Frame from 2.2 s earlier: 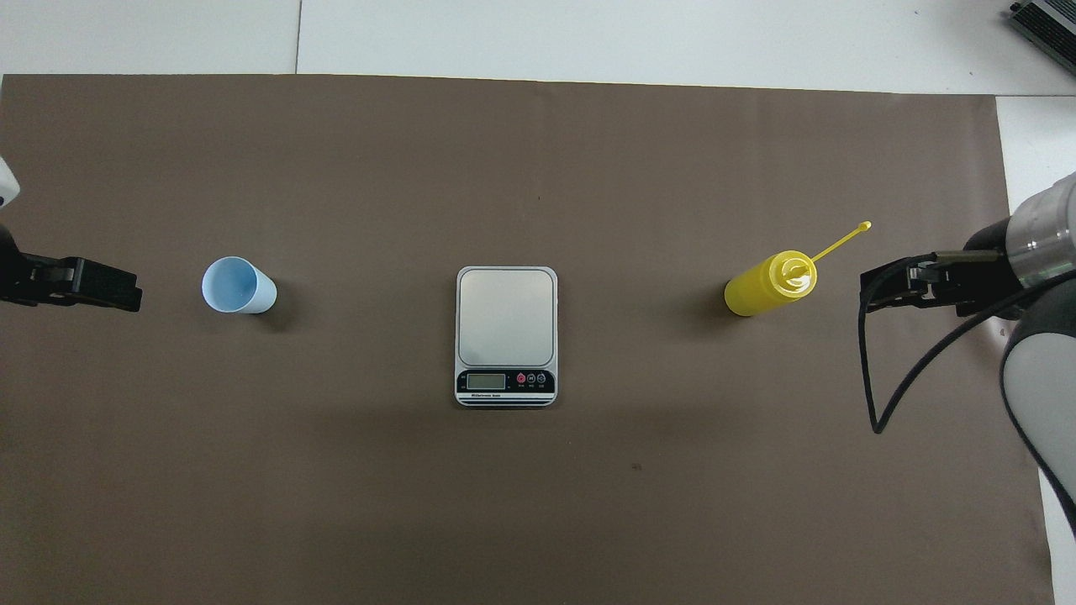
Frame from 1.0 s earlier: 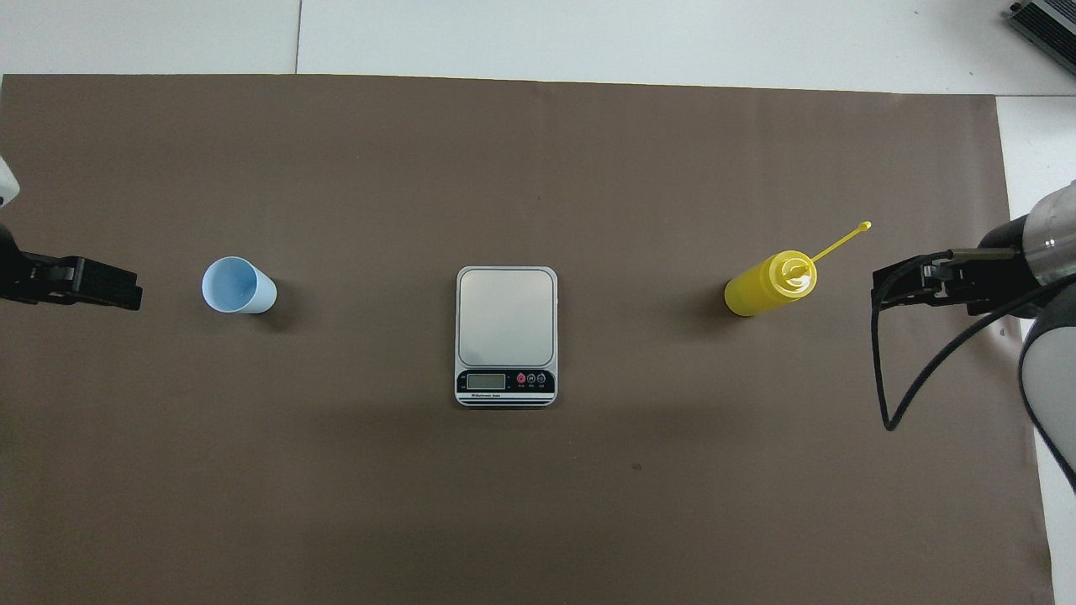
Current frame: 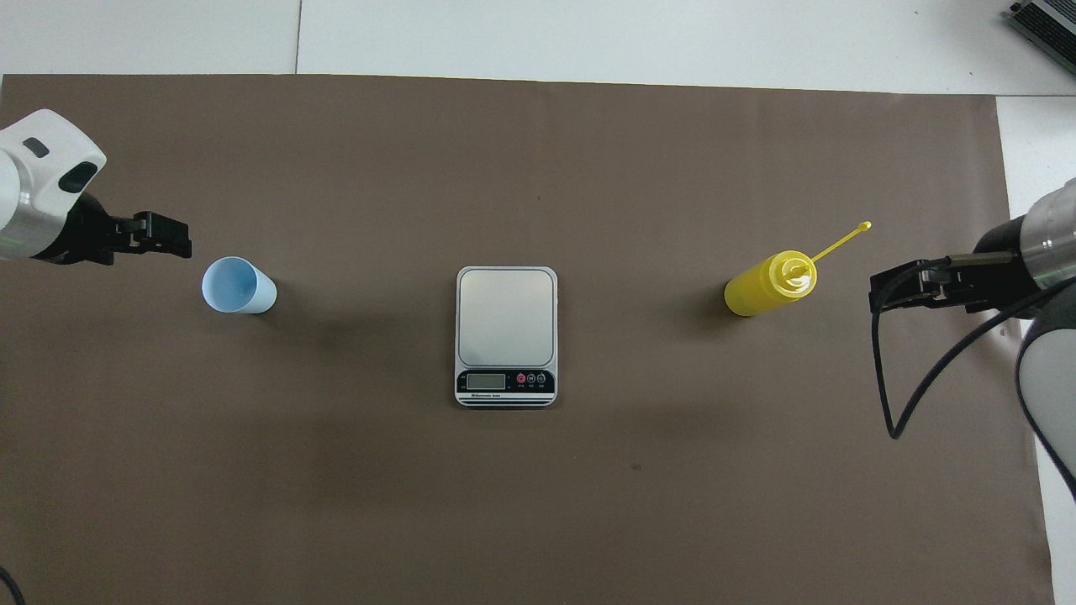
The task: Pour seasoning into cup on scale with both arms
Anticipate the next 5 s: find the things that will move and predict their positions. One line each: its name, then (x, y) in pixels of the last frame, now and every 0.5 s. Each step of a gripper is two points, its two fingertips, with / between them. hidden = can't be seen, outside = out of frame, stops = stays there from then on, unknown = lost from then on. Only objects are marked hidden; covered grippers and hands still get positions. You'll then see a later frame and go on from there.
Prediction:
light blue cup: (239, 286) (239, 286) (239, 286) (239, 286) (226, 268) (288, 243) (393, 234) (468, 262) (498, 290) stops
robot's left gripper: (182, 246)/(108, 254) (213, 261)/(148, 275) (233, 272)/(174, 288) (217, 282)/(206, 285) (188, 256)/(186, 256) (272, 229)/(270, 230) (416, 249)/(415, 250) (470, 279)/(468, 280) (476, 297)/(474, 298) (475, 297)/(472, 298) (482, 277)/(430, 289)
robot's right gripper: (967, 300)/(879, 301) (968, 299)/(880, 302) (968, 299)/(880, 302) (969, 299)/(880, 302) (970, 299)/(882, 302) (970, 284)/(881, 282) (968, 284)/(879, 281) (968, 285)/(879, 282) (967, 285)/(878, 282) (973, 285)/(884, 281) (974, 286)/(884, 276)

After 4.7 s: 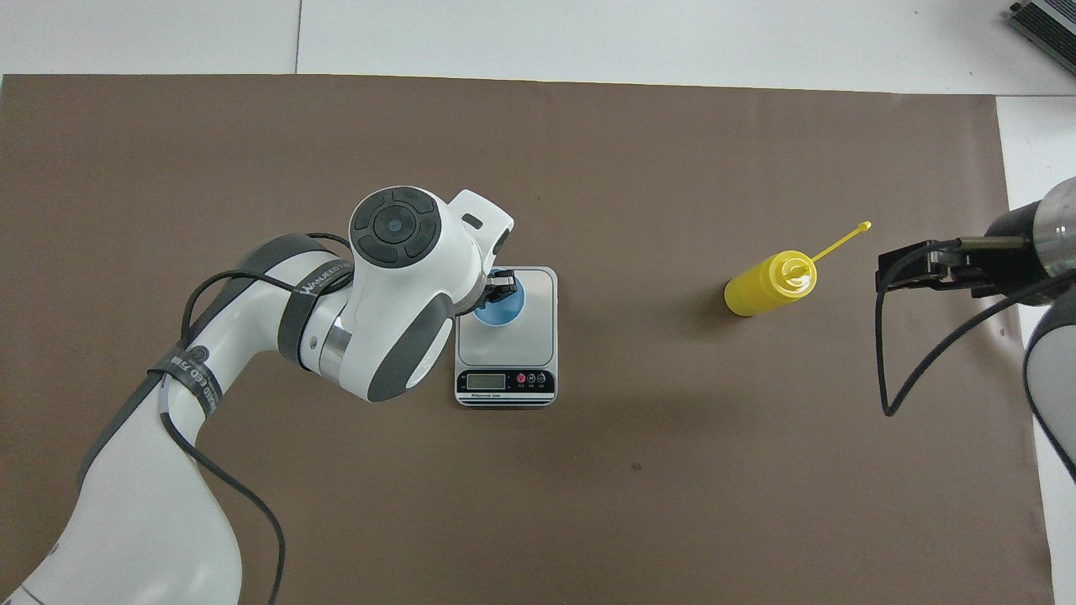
yellow squeeze bottle: (770, 282) (770, 282) (770, 282) (770, 282) (770, 282) (770, 282) (770, 282) (767, 282) (767, 282) (700, 245) (641, 238)
robot's left gripper: (486, 294)/(460, 300) (428, 249)/(358, 267) (297, 244)/(218, 252) (194, 263)/(109, 260) (172, 269)/(82, 264) (144, 258)/(51, 257) stops
robot's right gripper: (973, 286)/(884, 280) (964, 290)/(880, 265) (955, 294)/(899, 237) (905, 290)/(879, 225) (862, 299)/(844, 238) (806, 304)/(791, 244) (770, 306)/(758, 247) (752, 306)/(745, 266) (751, 291)/(745, 251) (663, 262)/(662, 225) (599, 267)/(600, 230)

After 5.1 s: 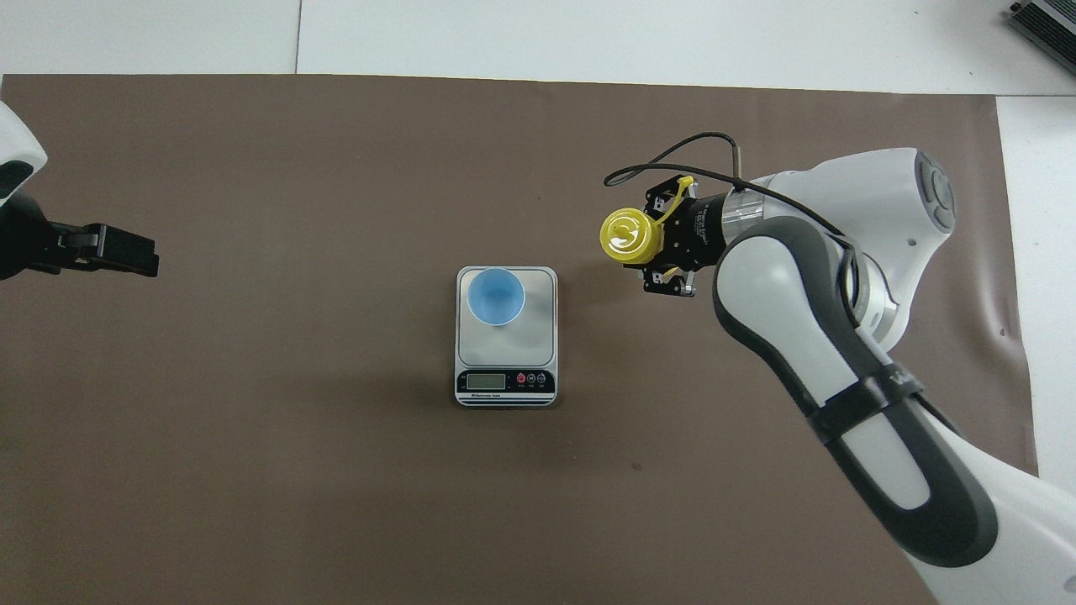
yellow squeeze bottle: (630, 239) (602, 241) (587, 242) (576, 217) (568, 217) (571, 212) (572, 217) (593, 221) (650, 210) (696, 207) (754, 217)
robot's right gripper: (593, 270)/(592, 233) (588, 265)/(578, 230) (601, 233)/(583, 201) (582, 228)/(561, 197) (582, 224)/(557, 197) (586, 220)/(560, 193) (587, 224)/(563, 196) (593, 235)/(574, 203) (643, 233)/(635, 194) (697, 235)/(697, 196) (750, 250)/(749, 212)

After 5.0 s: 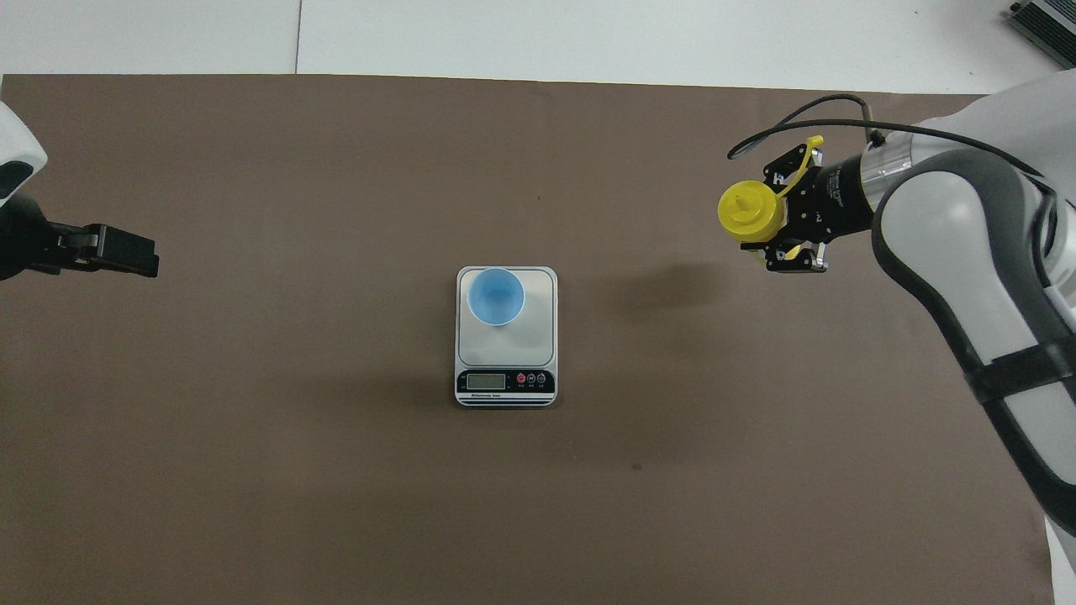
yellow squeeze bottle: (751, 215) (776, 238) (790, 260) (788, 279) (785, 287) stops
robot's right gripper: (747, 247)/(746, 210) (765, 269)/(766, 233) (769, 285)/(772, 252) (766, 297)/(768, 264) (762, 305)/(763, 274) (774, 315)/(778, 254) (802, 316)/(806, 254) (851, 304)/(849, 240) (895, 295)/(888, 226) (916, 307)/(879, 250) (887, 306)/(820, 282)

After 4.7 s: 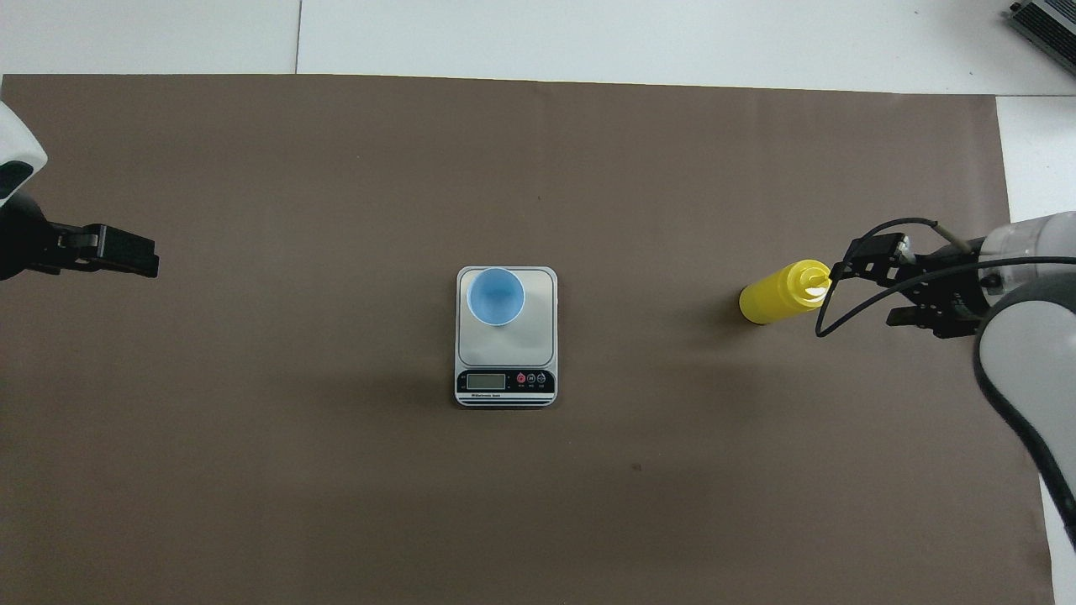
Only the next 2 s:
robot's right gripper: (889, 313)/(838, 271) (920, 291)/(845, 274) (987, 271)/(897, 262) (972, 292)/(882, 285) (957, 291)/(865, 289)

